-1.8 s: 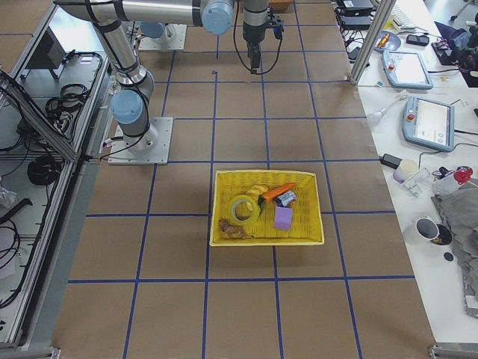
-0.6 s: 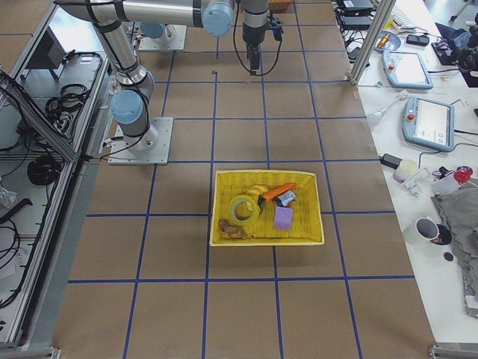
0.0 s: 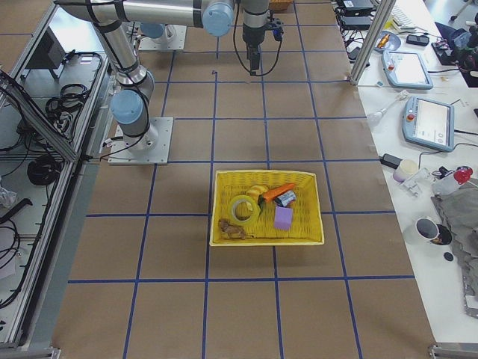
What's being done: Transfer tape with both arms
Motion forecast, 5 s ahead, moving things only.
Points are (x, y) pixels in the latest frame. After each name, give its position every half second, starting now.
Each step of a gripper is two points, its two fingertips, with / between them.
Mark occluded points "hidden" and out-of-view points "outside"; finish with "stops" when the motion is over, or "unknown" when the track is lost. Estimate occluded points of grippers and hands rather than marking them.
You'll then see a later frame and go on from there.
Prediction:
yellow tape roll: (243, 209) (243, 209) (243, 209) (243, 209) (243, 209) (243, 209) (243, 209) (244, 208) (247, 201) (260, 169) (281, 116)
left gripper: (253, 76)/(253, 71) (253, 76)/(253, 71) (255, 77)/(255, 73) (260, 104)/(260, 98) (258, 156)/(258, 150) (253, 196)/(253, 190) (243, 209)/(244, 203) (241, 208)/(242, 203) (243, 196)/(244, 192) (257, 161)/(258, 158) (281, 107)/(281, 104)

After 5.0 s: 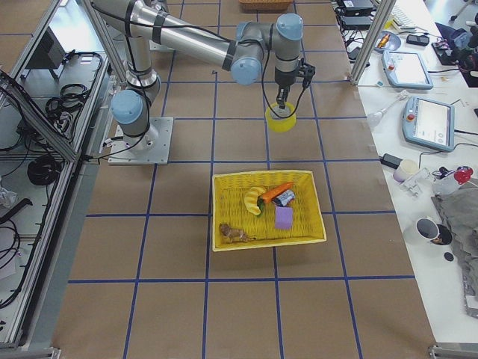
yellow tape roll: (281, 117) (282, 92) (279, 80) (273, 76) (269, 79) (269, 79) (269, 79) (269, 79) (269, 79) (273, 62) (278, 37)
left gripper: (281, 108)/(281, 105) (282, 87)/(282, 84) (280, 76)/(279, 73) (274, 73)/(274, 70) (270, 76)/(270, 73) (270, 76)/(270, 73) (270, 76)/(270, 72) (270, 75)/(270, 71) (267, 67)/(267, 62) stops
right gripper: outside outside outside outside outside outside outside outside (270, 76)/(270, 72) (274, 58)/(274, 54) (278, 33)/(278, 30)

